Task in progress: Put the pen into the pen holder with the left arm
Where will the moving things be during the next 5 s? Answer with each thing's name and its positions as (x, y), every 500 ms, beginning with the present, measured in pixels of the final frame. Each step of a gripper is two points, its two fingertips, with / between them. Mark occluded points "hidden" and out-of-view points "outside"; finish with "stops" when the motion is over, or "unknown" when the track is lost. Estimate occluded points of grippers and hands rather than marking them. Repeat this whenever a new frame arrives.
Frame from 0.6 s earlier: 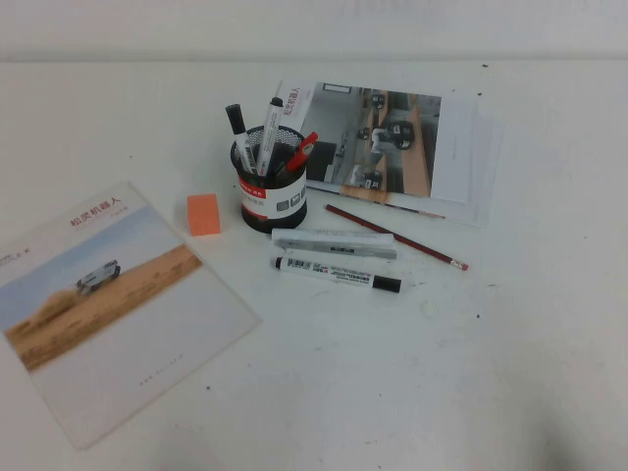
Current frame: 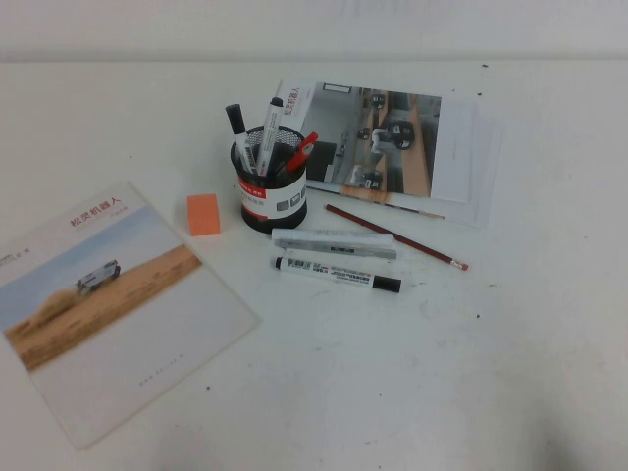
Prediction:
white marker with black cap: (338, 274) (338, 274) (338, 274) (338, 274) (338, 274) (338, 274) (338, 274) (338, 274) (339, 271) (338, 277) (341, 227)
robot's left gripper: outside outside outside outside (112, 284)/(112, 284) (234, 231)/(234, 231) (316, 250)/(316, 250) (343, 276)/(342, 277) (333, 268)/(325, 294) (334, 271)/(327, 294) (330, 282)/(328, 290)

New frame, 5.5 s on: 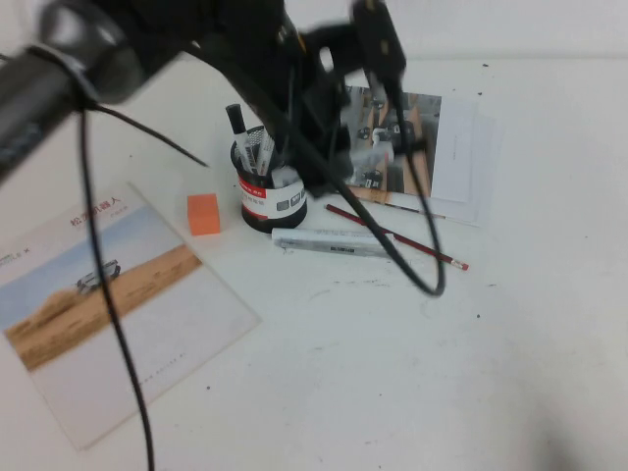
white marker with black cap: (346, 162) (316, 59) (249, 81) (264, 61) (266, 89) (266, 101) (266, 108) hidden hidden (257, 156) (257, 156)
robot's left gripper: (340, 156)/(343, 166) (294, 67)/(302, 78) (238, 96)/(250, 102) (259, 73)/(270, 75) (259, 101)/(268, 102) (265, 122)/(275, 124) (260, 118)/(269, 120) (254, 119)/(283, 124) (231, 59)/(233, 59) (131, 198)/(131, 199) (111, 268)/(111, 268)

